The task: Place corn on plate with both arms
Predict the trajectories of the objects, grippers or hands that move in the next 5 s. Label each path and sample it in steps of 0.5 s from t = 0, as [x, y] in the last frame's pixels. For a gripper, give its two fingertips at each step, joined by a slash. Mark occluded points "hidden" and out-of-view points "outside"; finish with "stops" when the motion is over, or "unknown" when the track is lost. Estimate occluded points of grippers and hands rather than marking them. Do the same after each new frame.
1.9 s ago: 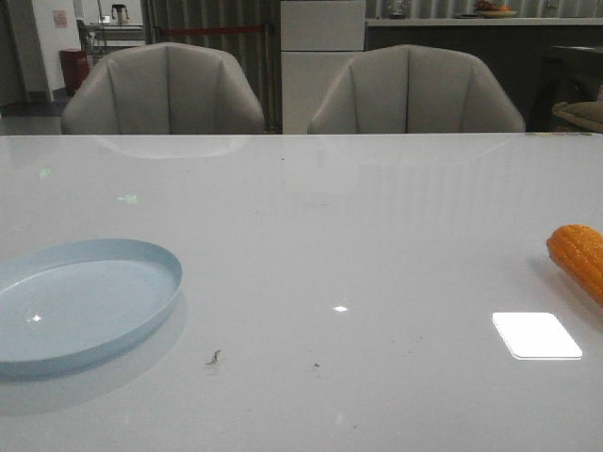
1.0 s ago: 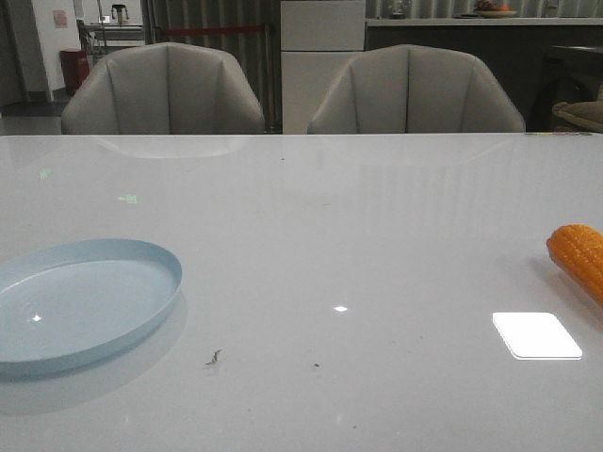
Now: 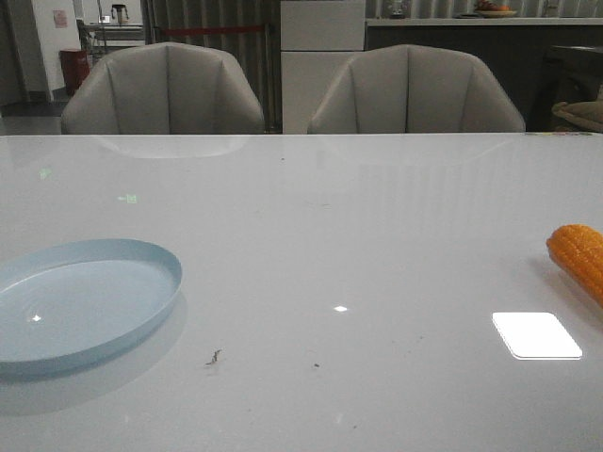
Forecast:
light blue plate: [68, 306] [68, 306] [68, 306] [68, 306] [68, 306] [68, 306] [68, 306] [72, 299] [101, 254] [139, 218] [231, 246]
robot's left gripper: outside outside outside outside outside outside outside/[8, 251] outside/[13, 290] outside [59, 193]/[70, 187] [174, 187]/[184, 181]

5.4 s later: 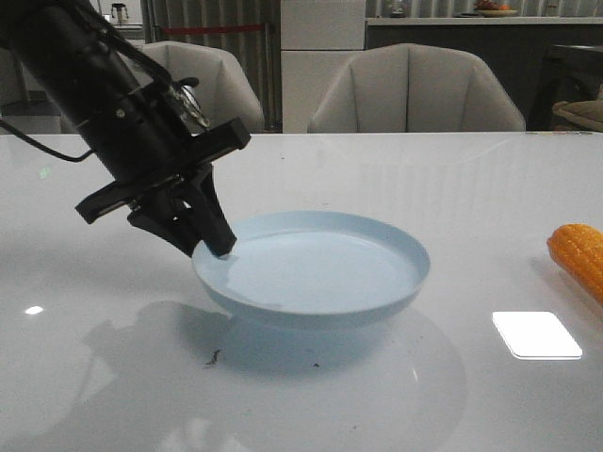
light blue plate: [311, 269] [310, 297] [310, 319] stops
orange corn cob: [592, 264] [592, 264] [592, 264] [592, 264] [592, 264] [592, 264] [589, 261] [582, 254] [502, 254] [366, 260] [332, 291]
robot's left gripper: [213, 259]/[224, 255] [211, 263]/[241, 252] outside outside outside outside outside outside outside outside outside
robot's right gripper: outside outside outside outside outside [579, 224]/outside [567, 274]/outside [562, 281]/outside [475, 199]/[522, 194] [301, 234]/[349, 224] [288, 293]/[340, 277]

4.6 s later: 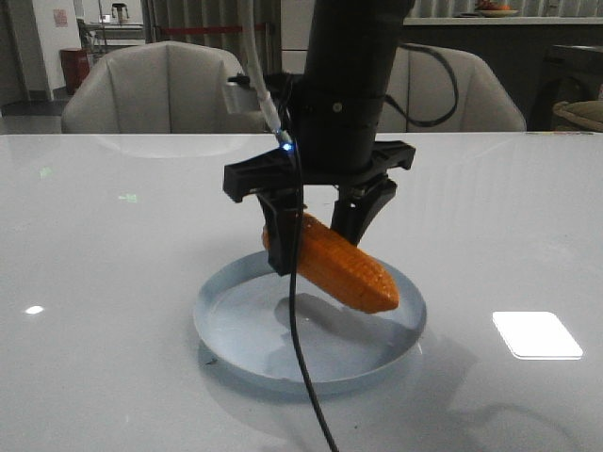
orange corn cob: [331, 262] [331, 293] stops
robot's right gripper: [290, 267]/[338, 253] [286, 295]/[343, 276] [287, 122]/[349, 119] outside outside outside outside outside outside stops

